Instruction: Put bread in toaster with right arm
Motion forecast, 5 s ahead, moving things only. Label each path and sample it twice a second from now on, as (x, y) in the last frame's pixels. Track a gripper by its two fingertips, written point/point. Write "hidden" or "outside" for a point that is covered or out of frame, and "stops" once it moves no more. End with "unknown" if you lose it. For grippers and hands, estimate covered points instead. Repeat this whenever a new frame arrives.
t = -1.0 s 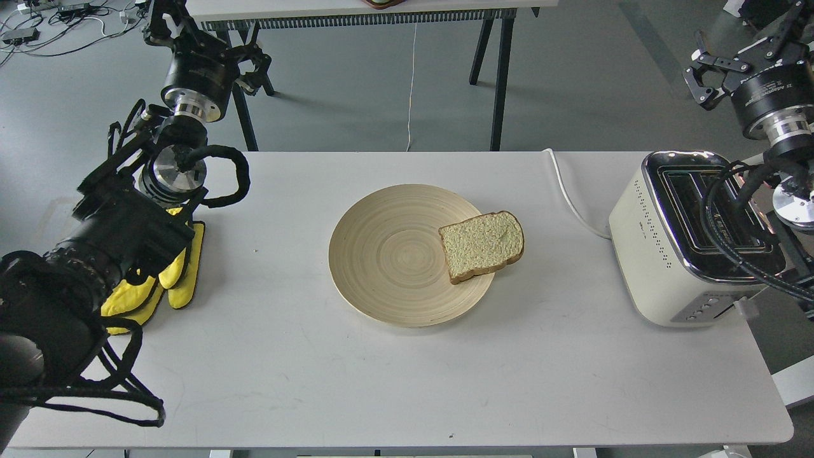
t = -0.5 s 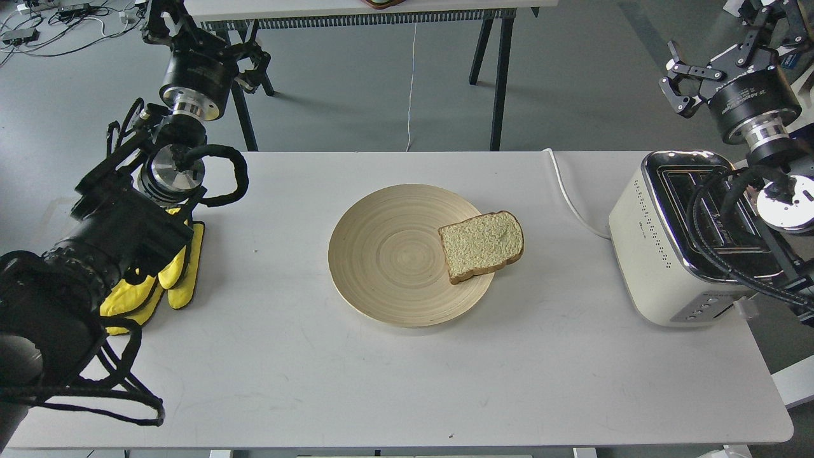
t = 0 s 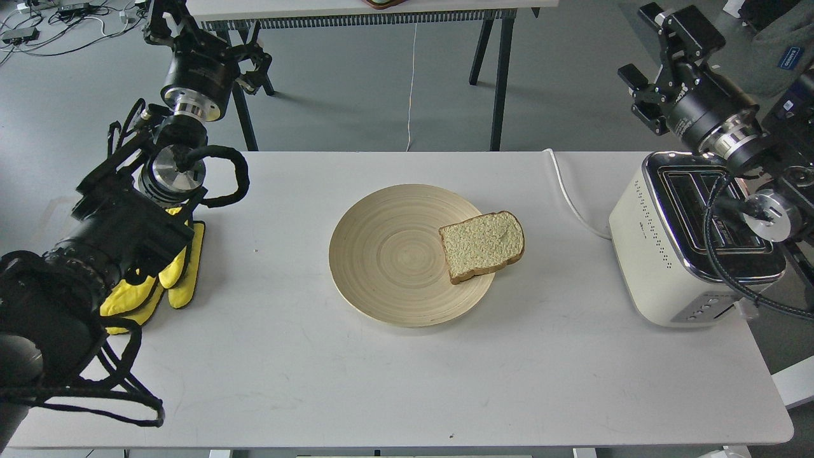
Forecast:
slice of bread: (481, 246) (481, 246) (481, 246) (481, 246) (481, 246) (489, 213) (637, 148) (737, 164) (733, 186) (696, 201) (688, 204)
robot's right gripper: (651, 9)/(627, 66) (549, 147)/(569, 171) (515, 203)/(539, 219) (507, 220)/(529, 233) (512, 228)/(517, 231) (508, 199)/(512, 202) (662, 117)/(668, 119) (795, 116)/(804, 117) (774, 154)/(783, 155) (720, 166)/(756, 171) (743, 1)/(756, 47)

